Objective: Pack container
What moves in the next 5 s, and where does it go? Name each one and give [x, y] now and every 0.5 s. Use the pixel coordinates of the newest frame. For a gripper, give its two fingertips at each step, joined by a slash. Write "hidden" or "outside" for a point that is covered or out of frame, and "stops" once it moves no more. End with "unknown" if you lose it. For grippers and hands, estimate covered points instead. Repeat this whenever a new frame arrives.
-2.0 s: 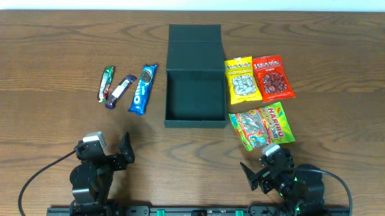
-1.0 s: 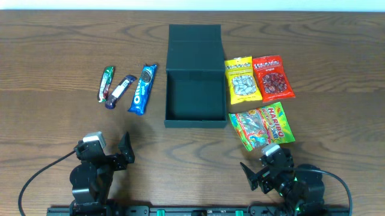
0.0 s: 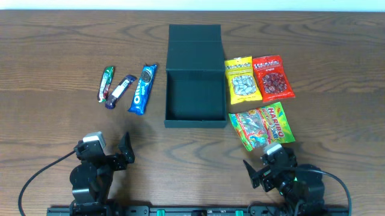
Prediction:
green Haribo candy bag: [262, 125] [262, 125] [262, 125] [262, 125] [262, 126] [264, 123] [259, 118] [205, 95] [194, 99] [193, 103] [192, 104]
right gripper: [244, 160]/[265, 149] [233, 154]/[251, 136] [241, 140]/[254, 124] [252, 127]/[256, 109] [253, 126]/[253, 110] [257, 121]/[257, 111] [250, 112]/[250, 103] [198, 96]/[199, 87] [184, 99]/[187, 91] [179, 92]/[180, 76] [190, 99]/[187, 78]

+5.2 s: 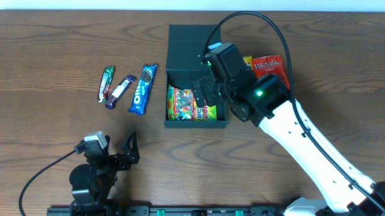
blue Oreo pack: [143, 89] [143, 89] [143, 89] [143, 89] [143, 89] [144, 91] [143, 80] [143, 70] [187, 72] [217, 98] [216, 99]
left gripper: [134, 132]/[108, 136] [139, 108]/[114, 110] [144, 84]/[120, 84] [150, 78]/[127, 75] [157, 83]/[136, 79] [152, 85]/[140, 82] [150, 75]/[139, 72] [149, 65]/[138, 62] [194, 66]/[182, 64] [223, 89]/[210, 88] [231, 87]/[210, 89]
right gripper: [199, 106]/[194, 85] [217, 89]/[211, 69] [235, 73]/[229, 53] [242, 68]/[236, 48] [242, 71]/[236, 50] [242, 71]/[236, 50] [249, 65]/[244, 45] [256, 60]/[251, 40] [293, 49]/[294, 28] [310, 45]/[314, 23] [309, 45]/[313, 23]

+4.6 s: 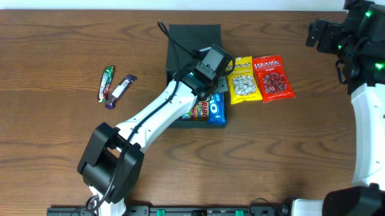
dark purple chocolate bar: [120, 92] [120, 92] hidden [120, 92] [120, 92] [120, 92] [120, 92] [120, 92] [120, 92] [119, 92] [129, 82]
yellow candy bag: [242, 80] [242, 80] [242, 80] [242, 80] [242, 80] [242, 78] [245, 58] [248, 41] [248, 42] [248, 43] [261, 39]
left gripper: [223, 91]/[210, 89] [233, 86]/[209, 88] [193, 59]/[170, 56] [160, 46]/[138, 44] [152, 46]/[131, 48] [143, 53]/[122, 53] [137, 69]/[119, 65] [138, 87]/[122, 79] [136, 93]/[122, 85] [129, 93]/[119, 87] [138, 82]/[129, 77]
right gripper: [310, 45]/[314, 23] [309, 45]/[313, 23] [283, 56]/[283, 36] [251, 72]/[250, 53] [238, 82]/[237, 64] [239, 81]/[238, 68] [245, 63]/[244, 53] [249, 49]/[248, 39] [248, 50]/[248, 41] [248, 50]/[248, 41] [261, 48]/[261, 38]

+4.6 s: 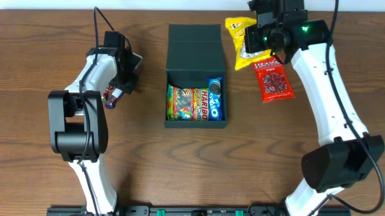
dark purple chocolate bar: [119, 92] [131, 79] [144, 67] [158, 59] [181, 74] [193, 83] [191, 83] [189, 83] hidden hidden hidden
yellow candy bag: [248, 43] [264, 39] [281, 34] [296, 31] [306, 30] [291, 39] [238, 61] [193, 83] [190, 87] [188, 91] [186, 94]
left gripper: [128, 92]/[119, 87] [140, 80]/[131, 74] [153, 68]/[144, 62] [167, 61]/[159, 55] [186, 76]/[183, 70] [182, 74]/[178, 69] [143, 47]/[131, 44] [115, 28]/[97, 26] [117, 29]/[98, 28] [118, 30]/[99, 29] [119, 32]/[100, 31]
right gripper: [248, 50]/[248, 41] [264, 47]/[264, 37] [279, 44]/[280, 34] [294, 41]/[294, 31] [303, 40]/[304, 31] [289, 48]/[290, 38] [239, 67]/[239, 58] [194, 87]/[195, 78] [193, 87]/[193, 79] [193, 87]/[191, 80] [189, 91]/[187, 86]

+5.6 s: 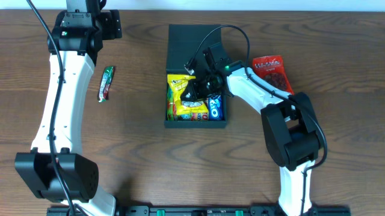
red candy bag: [273, 79] [273, 79] [273, 79] [273, 79] [273, 79] [273, 79] [273, 79] [273, 79] [269, 77] [260, 66] [245, 59]
right gripper: [182, 100]/[181, 97] [188, 87]/[186, 83] [193, 96]/[191, 93] [185, 102]/[184, 98] [183, 95]/[181, 92] [185, 91]/[183, 88] [236, 71]/[233, 65] [284, 72]/[281, 64] [272, 81]/[270, 75] [266, 71]/[265, 67] [252, 63]/[250, 58]

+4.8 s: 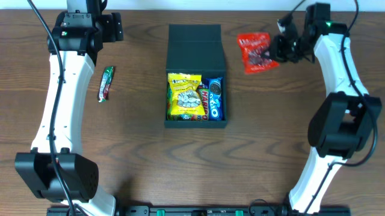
red candy bag: [257, 53] [228, 68] [199, 82] [182, 91] [182, 92] [182, 93] stops
right gripper: [263, 58]/[262, 53] [234, 70]/[233, 66] [204, 83]/[203, 78] [184, 90]/[183, 86] [178, 91]/[177, 86] [175, 94]/[174, 90] [177, 100]/[176, 97] [180, 107]/[179, 103] [179, 104]/[178, 101] [180, 90]/[179, 87] [178, 84]/[178, 81]

